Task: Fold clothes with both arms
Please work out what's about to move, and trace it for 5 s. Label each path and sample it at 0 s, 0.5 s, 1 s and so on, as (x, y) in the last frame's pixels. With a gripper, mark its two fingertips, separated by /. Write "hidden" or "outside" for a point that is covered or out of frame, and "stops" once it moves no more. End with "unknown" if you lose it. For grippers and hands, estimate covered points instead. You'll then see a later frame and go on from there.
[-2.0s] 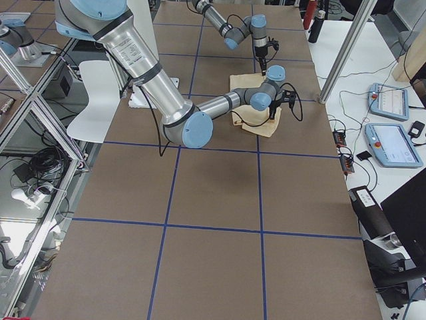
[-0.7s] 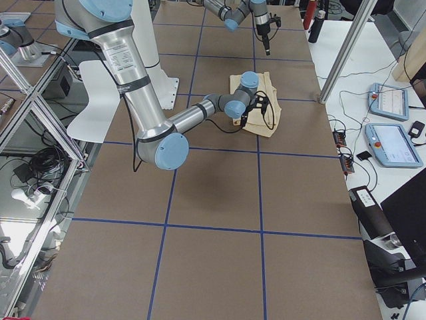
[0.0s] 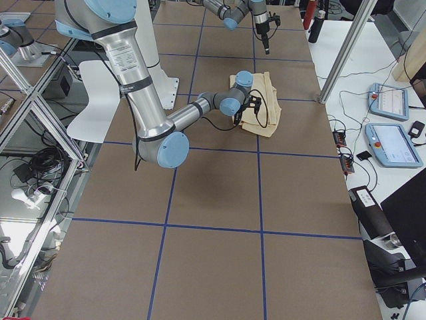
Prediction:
pale yellow shirt: (255, 104) (255, 104) (244, 107) (231, 112) (224, 114) (217, 116) (211, 118) stops
robot's left gripper: (266, 49)/(267, 54) (266, 48)/(267, 54) (265, 47)/(266, 52) (264, 46)/(265, 51) (264, 46)/(265, 51) (258, 48)/(258, 53) (227, 63)/(230, 66) (203, 78)/(206, 83) (207, 80)/(210, 85) (216, 82)/(218, 87) (217, 85)/(220, 91)
robot's right gripper: (238, 116)/(236, 124) (236, 120)/(236, 120) (224, 113)/(224, 113) (194, 111)/(194, 112) (176, 115)/(176, 116) (191, 108)/(188, 114) (218, 96)/(212, 108) (235, 98)/(232, 112) (242, 105)/(241, 120) (246, 108)/(245, 123) (247, 107)/(246, 123)

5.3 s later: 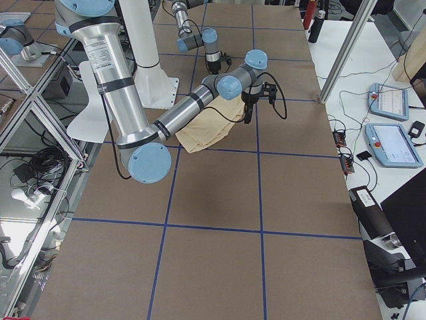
pale yellow shirt: (209, 118) (209, 118) (209, 118) (209, 118) (209, 118) (215, 112) (220, 106) (229, 101) (239, 97) stops
robot's left gripper: (217, 86)/(219, 91) (216, 84)/(218, 90) (215, 85)/(217, 90) (215, 86)/(216, 90) (215, 88)/(215, 89) (218, 86)/(218, 86) (239, 79)/(239, 79) (264, 77)/(264, 77) (275, 77)/(276, 77) (276, 70)/(279, 73) (267, 58)/(270, 63)
robot's right gripper: (247, 108)/(246, 123) (248, 108)/(247, 123) (248, 109)/(247, 124) (248, 109)/(247, 124) (248, 110)/(247, 125) (250, 112)/(249, 127) (251, 113)/(250, 129) (251, 114)/(250, 129) (251, 113)/(250, 128) (249, 108)/(250, 123) (238, 101)/(240, 114)

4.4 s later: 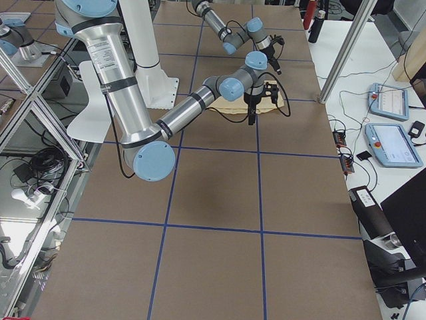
robot's left gripper: (277, 72)/(280, 75) (269, 60)/(272, 65) (258, 51)/(261, 57) (255, 50)/(257, 56) (255, 51)/(257, 56) stops
robot's right gripper: (250, 110)/(251, 124) (241, 103)/(243, 115) (231, 98)/(233, 109) (223, 101)/(225, 111) (218, 103)/(220, 112) (214, 103)/(216, 112) (212, 105)/(214, 113) (213, 108)/(215, 117) (212, 113)/(214, 122) (216, 108)/(218, 117) (232, 98)/(235, 108)

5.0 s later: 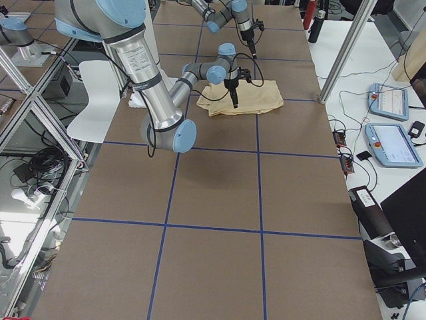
robot's left gripper: (253, 53)/(255, 59) (253, 53)/(255, 59) (253, 54)/(255, 60) (253, 55)/(255, 60) (253, 55)/(255, 60) (253, 55)/(255, 60) (251, 55)/(253, 60) (233, 63)/(238, 65) (214, 76)/(219, 79) (210, 81)/(215, 85) (210, 83)/(214, 86)
robot's right gripper: (231, 98)/(234, 108) (239, 103)/(243, 112) (239, 109)/(243, 118) (239, 112)/(243, 121) (243, 118)/(248, 127) (251, 108)/(256, 117) (251, 100)/(255, 111) (241, 97)/(242, 110) (236, 94)/(235, 107) stops

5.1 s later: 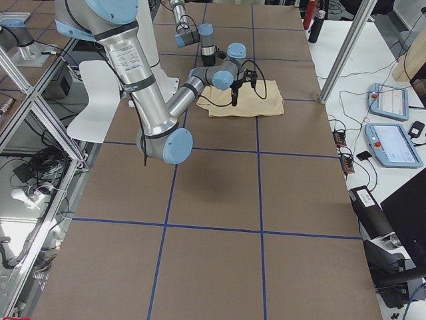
robot's right gripper: (235, 93)/(234, 106) (231, 91)/(229, 104) (220, 92)/(214, 104) (212, 98)/(203, 107) (211, 104)/(203, 112) (210, 104)/(201, 113) (209, 104)/(201, 111) (209, 104)/(201, 112) (209, 105)/(202, 112) (209, 103)/(203, 109) (207, 107)/(206, 108)

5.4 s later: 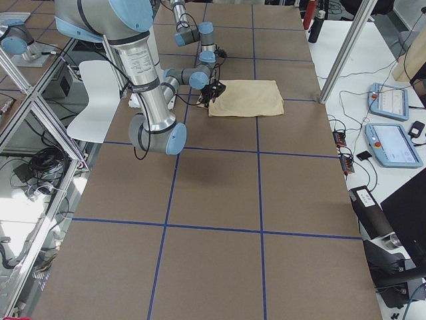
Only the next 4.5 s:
pale yellow shirt: (242, 99) (242, 98) (240, 98) (235, 98) (231, 97) (237, 97) (243, 97) (246, 96) stops
robot's left gripper: (212, 85)/(212, 85) (212, 84)/(212, 84) (207, 79)/(207, 79) (198, 77)/(199, 77) (197, 77)/(197, 77) (222, 69)/(222, 69) (252, 68)/(253, 68) (260, 72)/(260, 72) (261, 71)/(264, 73) (266, 61)/(272, 64)
robot's right gripper: (207, 107)/(207, 107) (208, 104)/(207, 104) (203, 104)/(203, 104) (190, 104)/(190, 104) (196, 99)/(196, 99) (216, 92)/(216, 92) (252, 89)/(252, 89) (265, 95)/(265, 95) (265, 98)/(265, 99) (265, 92)/(261, 100)

